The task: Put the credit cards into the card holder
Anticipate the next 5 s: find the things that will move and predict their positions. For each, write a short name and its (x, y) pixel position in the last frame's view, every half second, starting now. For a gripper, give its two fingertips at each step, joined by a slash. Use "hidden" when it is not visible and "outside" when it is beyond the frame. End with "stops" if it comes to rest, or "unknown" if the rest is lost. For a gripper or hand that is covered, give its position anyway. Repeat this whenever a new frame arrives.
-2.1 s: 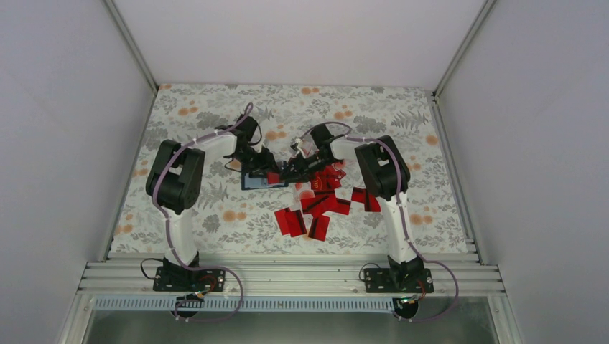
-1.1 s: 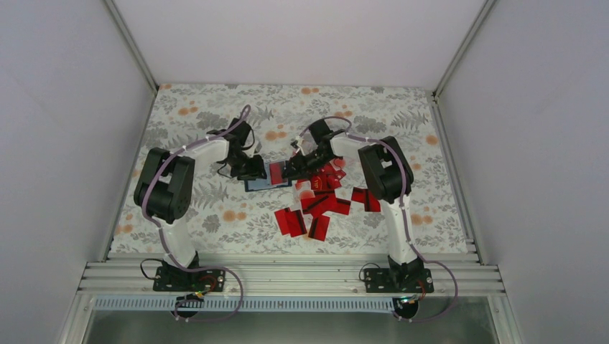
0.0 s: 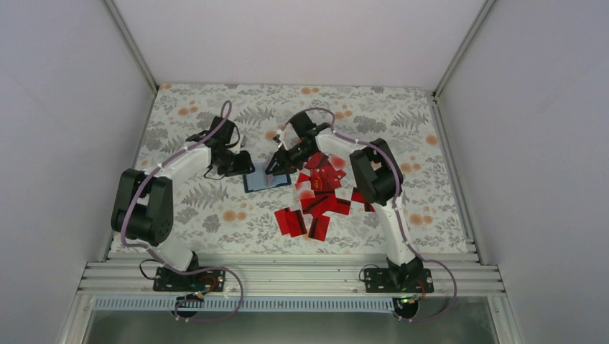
red credit card: (269, 174) hidden hidden (251, 176) stops
robot's left gripper: (244, 171)/(254, 170) (230, 178)/(240, 176) (226, 183)/(236, 180) (224, 176)/(234, 174) (264, 172)/(272, 173) (299, 166)/(310, 167) (305, 171)/(317, 172) (309, 171)/(320, 171) (312, 172)/(323, 170) (314, 173)/(323, 171) (314, 177)/(322, 176)
robot's right gripper: (267, 173)/(271, 175) (255, 176)/(261, 177) (249, 174)/(256, 176) (247, 175)/(254, 176) (315, 157)/(324, 161) (326, 170)/(333, 175) (323, 178)/(326, 180) stops

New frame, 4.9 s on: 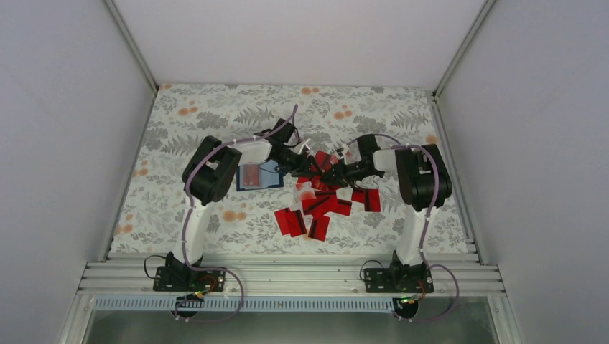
red credit card with gold print: (319, 182) (321, 185) (317, 184) (315, 182) (313, 184) (311, 181) (309, 179) (308, 177) (307, 172) (288, 167) (264, 176)
robot's left gripper: (314, 176)/(322, 175) (313, 179)/(321, 178) (312, 176)/(321, 176) (310, 174)/(319, 173) (308, 175)/(316, 173) (314, 171)/(321, 168) (308, 174)/(314, 172) (308, 172)/(311, 171) (307, 171)/(307, 171) (265, 158)/(265, 157) (250, 171)/(250, 171)
robot's right gripper: (320, 180)/(322, 181) (328, 173)/(331, 174) (325, 179)/(328, 180) (322, 179)/(324, 180) (320, 179)/(322, 180) (315, 180)/(317, 181) (315, 180)/(317, 181) (315, 180)/(317, 181) (315, 180)/(317, 181) (313, 174)/(315, 175) (291, 179)/(294, 180)

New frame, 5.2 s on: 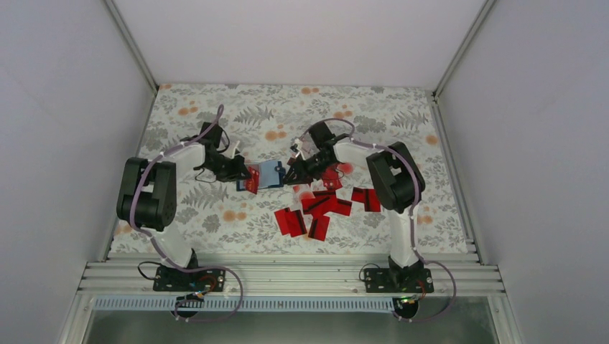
red credit card with gold print: (252, 180) (256, 179) (259, 178) (260, 178) (260, 178) (260, 177) (261, 175) (264, 172) (267, 170) stops
robot's left gripper: (250, 177)/(250, 177) (255, 176)/(256, 176) (258, 175)/(259, 175) (259, 175)/(259, 175) (259, 175)/(259, 175) (259, 175)/(259, 175) (260, 172)/(260, 171) (262, 168)/(263, 168) (264, 167)/(265, 167) (267, 168)/(267, 168) (270, 169)/(270, 169)

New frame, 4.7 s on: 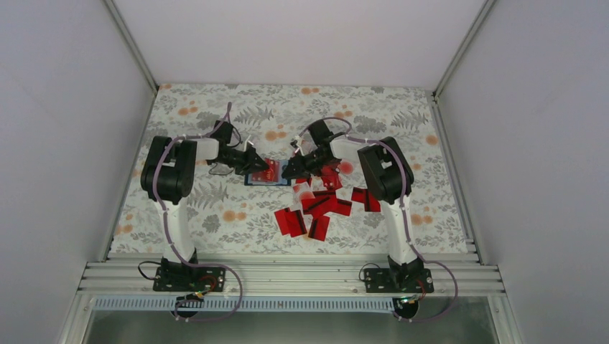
robot's left gripper: (269, 168)/(269, 168) (270, 168)/(270, 168) (270, 168)/(270, 168) (272, 168)/(272, 168) (277, 170)/(280, 168) (278, 168)/(289, 164) (253, 165)/(277, 160) (236, 169)/(256, 164) (242, 168)/(259, 162) (244, 166)/(259, 158) (257, 160)/(272, 152)

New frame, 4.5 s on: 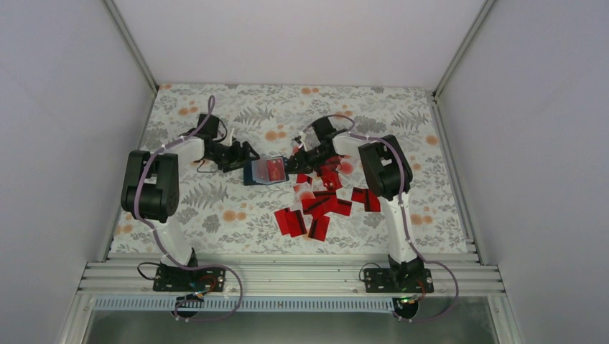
dark blue card holder: (266, 171) (269, 170) (272, 168) (274, 167) (273, 165) (273, 164) (272, 163) (273, 163) (275, 160) stops
robot's left gripper: (244, 165)/(259, 157) (258, 160)/(273, 152) (274, 160)/(288, 154) (273, 161)/(285, 157) (269, 163)/(278, 161) (267, 164)/(273, 163) (266, 165)/(272, 164) (267, 166)/(273, 165) (269, 162)/(273, 162) stops
robot's right gripper: (286, 172)/(288, 173) (285, 171)/(287, 172) (283, 172)/(285, 173) (286, 170)/(288, 171) (286, 164)/(290, 165) (285, 165)/(291, 165) (277, 162)/(287, 158) (285, 156)/(294, 152) (284, 148)/(292, 147) (285, 140)/(290, 140) (283, 150)/(287, 150)

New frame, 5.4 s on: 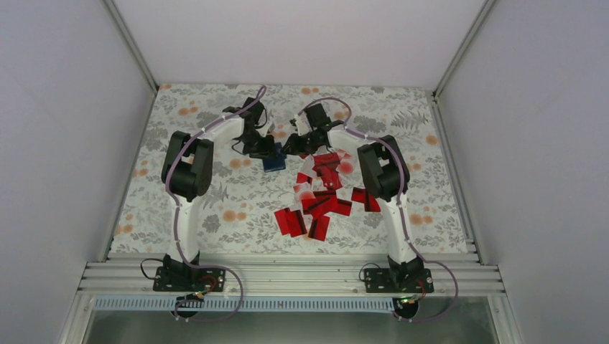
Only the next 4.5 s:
dark blue card holder: (273, 157) (267, 156) (259, 155) stops
robot's left gripper: (266, 158)/(275, 158) (259, 152)/(270, 152) (247, 150)/(263, 148) (243, 148)/(255, 147) (246, 158)/(255, 158) (249, 157)/(257, 157) stops
robot's right gripper: (282, 152)/(285, 152) (280, 156)/(283, 156) (279, 157)/(282, 157) (276, 156)/(280, 156) (274, 155)/(278, 155) (270, 156)/(273, 157) (268, 154)/(272, 155) (269, 152)/(274, 154) stops

